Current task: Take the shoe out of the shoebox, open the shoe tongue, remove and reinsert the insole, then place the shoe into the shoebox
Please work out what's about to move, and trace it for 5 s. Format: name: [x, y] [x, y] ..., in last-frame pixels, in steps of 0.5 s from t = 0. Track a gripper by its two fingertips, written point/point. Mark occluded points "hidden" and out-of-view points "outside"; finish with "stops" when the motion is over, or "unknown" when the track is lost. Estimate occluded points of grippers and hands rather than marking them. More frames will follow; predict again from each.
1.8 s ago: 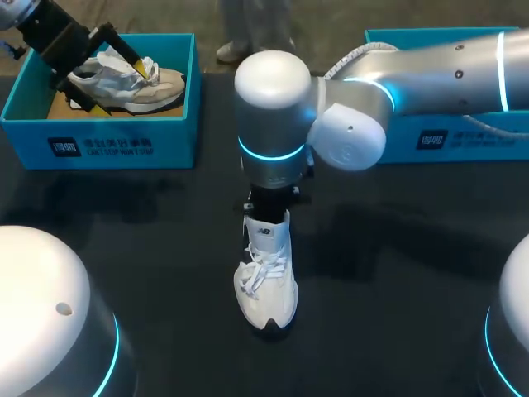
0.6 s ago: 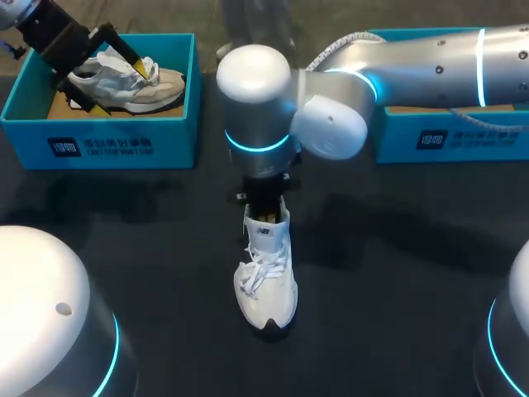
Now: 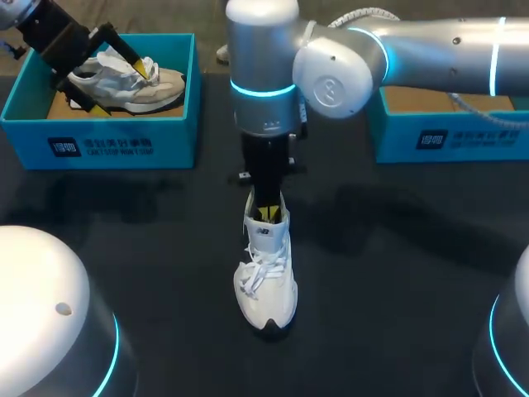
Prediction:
robot's right gripper: [268, 217]/[268, 217] [270, 221]/[270, 221] [265, 230]/[268, 230] [249, 232]/[281, 231] [244, 235]/[289, 233] [247, 235]/[292, 233] [242, 239]/[289, 236] [243, 257]/[282, 255] [261, 250]/[273, 249] [265, 238]/[275, 237] [257, 237]/[271, 236]

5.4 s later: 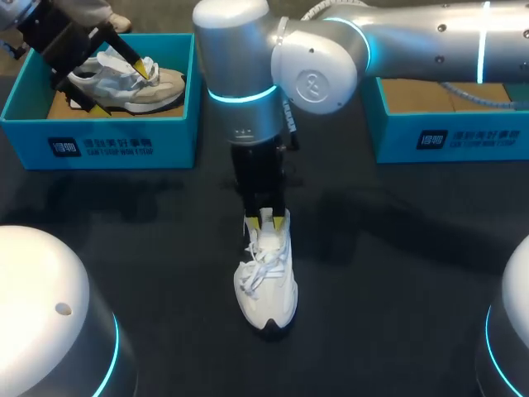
robot's right gripper: [261, 228]/[275, 228] [258, 226]/[273, 226] [253, 211]/[270, 210] [245, 208]/[261, 200] [235, 219]/[262, 189] [240, 214]/[258, 175] [257, 203]/[261, 162] [263, 193]/[262, 155] [268, 201]/[265, 165] [270, 206]/[266, 171] [268, 209]/[265, 179]

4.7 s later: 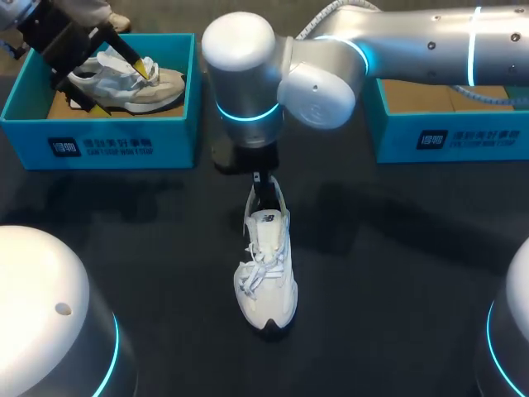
white sneaker: [266, 261] [266, 261] [260, 262] [262, 246] [269, 222] [264, 213] [264, 213] [264, 213] [291, 202] [346, 175] [376, 150]
robot's right gripper: [270, 207]/[266, 173] [267, 206]/[266, 187] [268, 200]/[268, 194] [257, 182]/[256, 176] [253, 148]/[252, 142] [252, 137]/[251, 131] [252, 138]/[251, 131] [252, 138]/[251, 131] [272, 132]/[270, 126] [322, 107]/[320, 101] [355, 81]/[353, 75]

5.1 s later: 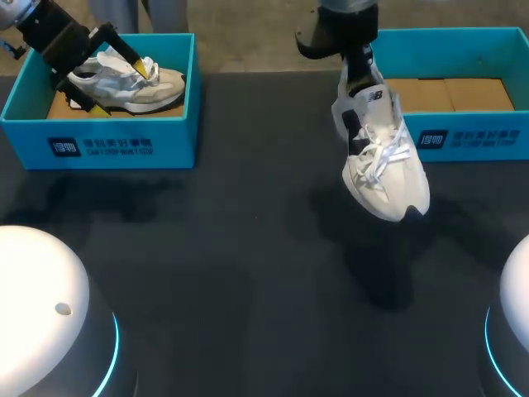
white sneaker: [382, 145] [395, 138] [414, 130] [460, 112] [482, 108] [485, 104] [503, 95] [502, 86] [492, 79] [482, 72] [474, 67]
robot's right gripper: [355, 81]/[353, 75] [355, 81]/[353, 75] [388, 67]/[385, 62] [440, 55]/[438, 50] [457, 51]/[455, 46] [465, 48]/[463, 43] [485, 39]/[483, 34] [518, 34]/[517, 29] outside outside outside

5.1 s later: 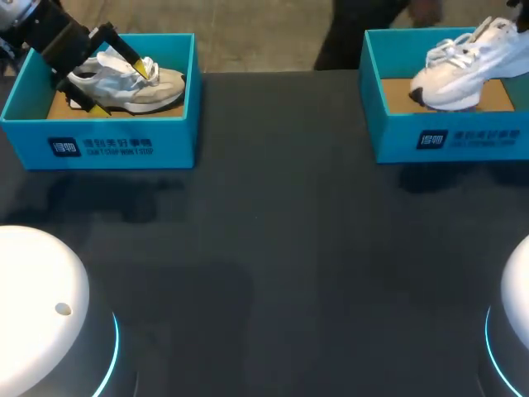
white sneaker: [473, 66] [466, 44] [465, 49] [464, 49] [466, 57] [467, 70] [468, 87] [469, 99] [469, 106] stops
robot's right gripper: outside outside outside outside outside outside outside outside outside outside [526, 99]/outside

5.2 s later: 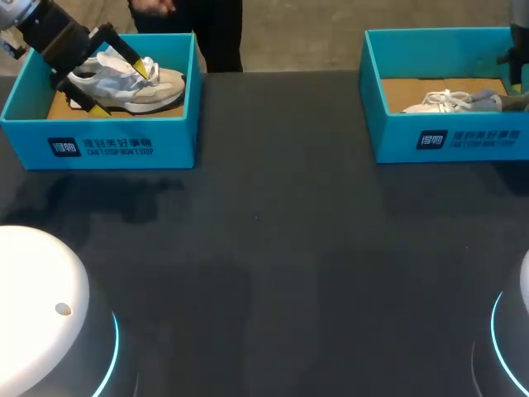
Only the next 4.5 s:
robot's left gripper: [144, 79]/[112, 113] [144, 79]/[112, 113] [144, 79]/[112, 113] [144, 79]/[112, 113] [113, 72]/[77, 93] [99, 62]/[60, 67] [99, 54]/[58, 57] [99, 53]/[58, 56] [76, 50]/[36, 47] [74, 46]/[36, 41]
robot's right gripper: [522, 91]/outside [502, 79]/[527, 75] [486, 85]/[510, 77] [476, 93]/[517, 80] stops

